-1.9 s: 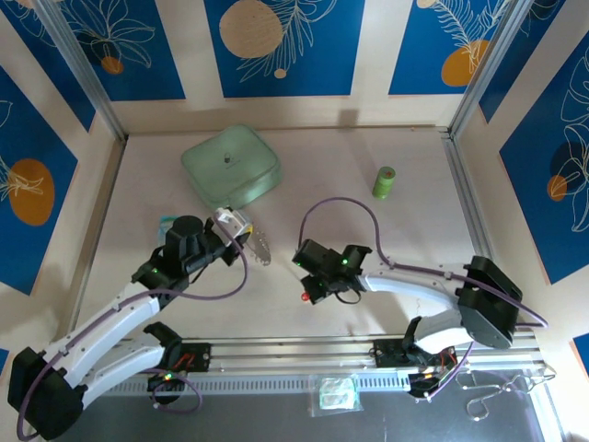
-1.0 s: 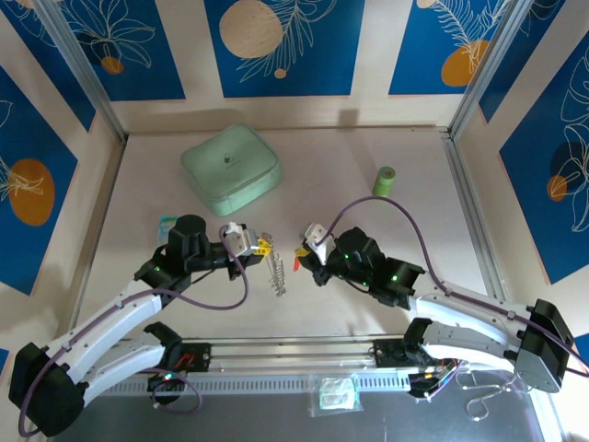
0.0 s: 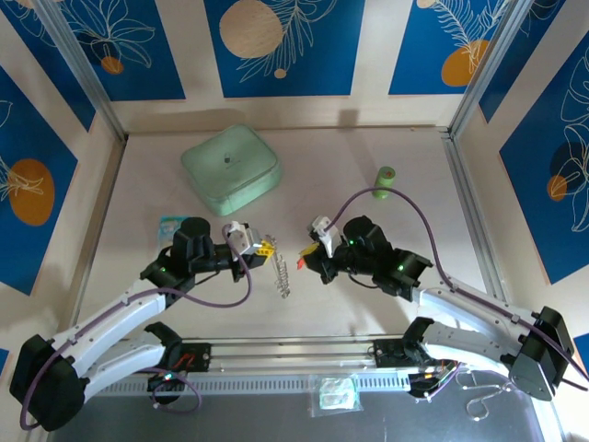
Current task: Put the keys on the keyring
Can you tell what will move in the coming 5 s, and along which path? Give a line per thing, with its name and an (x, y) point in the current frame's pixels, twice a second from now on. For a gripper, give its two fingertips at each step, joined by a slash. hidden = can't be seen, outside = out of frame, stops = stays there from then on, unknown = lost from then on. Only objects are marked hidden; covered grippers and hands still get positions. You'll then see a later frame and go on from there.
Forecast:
red-headed key: (301, 262) (293, 260) (284, 258) (281, 256) (282, 254) (284, 252) (293, 248) (286, 249) stops
robot's right gripper: (303, 254)/(303, 254) (285, 252)/(285, 251) (279, 249)/(279, 249) (281, 245)/(281, 245) (281, 246)/(281, 245) (281, 246)/(281, 246) (297, 236)/(297, 235) (288, 243)/(288, 243) stops

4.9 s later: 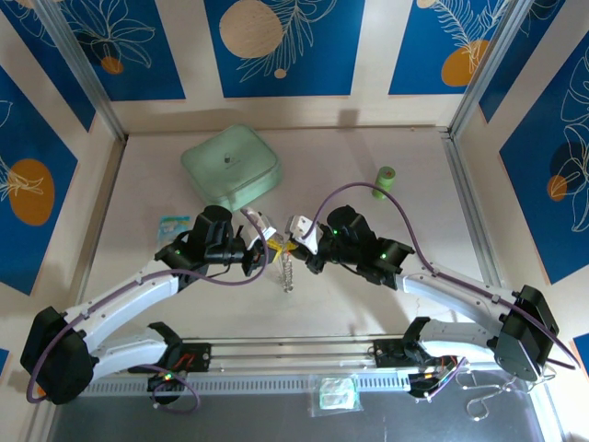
red-headed key: (287, 251) (287, 251) (286, 251) (287, 252) (287, 252) (288, 252) (289, 253) (290, 254) (292, 255) (290, 254) (293, 263)
robot's right gripper: (288, 244)/(289, 244) (288, 246)/(288, 245) (288, 244)/(288, 244) (288, 245)/(288, 245) (289, 244)/(289, 244) (288, 245)/(288, 245) (288, 249)/(288, 249) (287, 251)/(287, 251) (289, 250)/(289, 249) (296, 267)/(298, 254) (302, 256)/(303, 251)

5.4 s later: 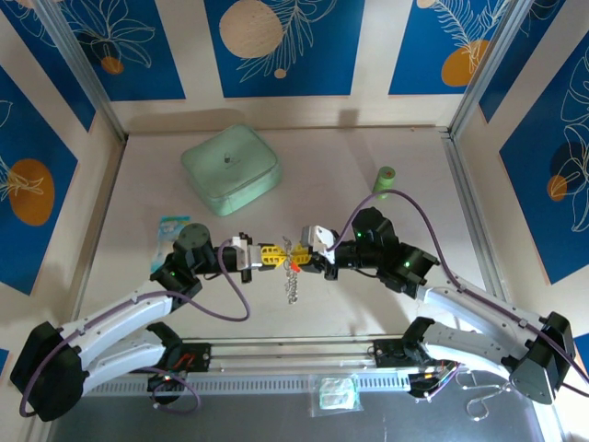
robot's right gripper: (292, 258)/(293, 253) (292, 258)/(294, 248) (301, 270)/(305, 255) (299, 269)/(301, 263) (302, 270)/(303, 264) (297, 255)/(299, 247) (291, 257)/(292, 249) (290, 257)/(291, 252) (293, 261)/(294, 256) stops

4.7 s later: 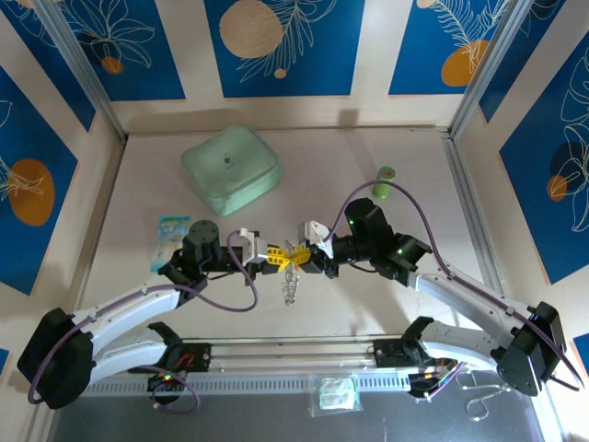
robot's right gripper: (293, 261)/(293, 257) (293, 259)/(293, 258) (292, 260)/(292, 259) (298, 268)/(298, 255) (297, 266)/(299, 254) (296, 255)/(297, 253) (297, 256)/(297, 254) (306, 259)/(307, 251) (298, 260)/(299, 253) (297, 263)/(298, 255) (296, 262)/(296, 261)

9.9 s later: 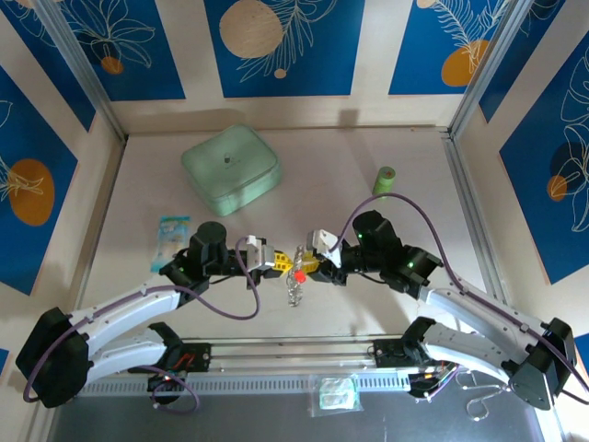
robot's right gripper: (303, 268)/(304, 259) (297, 268)/(298, 260) (296, 267)/(297, 266) (298, 267)/(298, 266) (297, 270)/(298, 260) (302, 281)/(304, 269) (300, 277)/(301, 270) (302, 273)/(302, 273) (303, 274)/(304, 265) (299, 268)/(300, 261) (299, 268)/(299, 268)

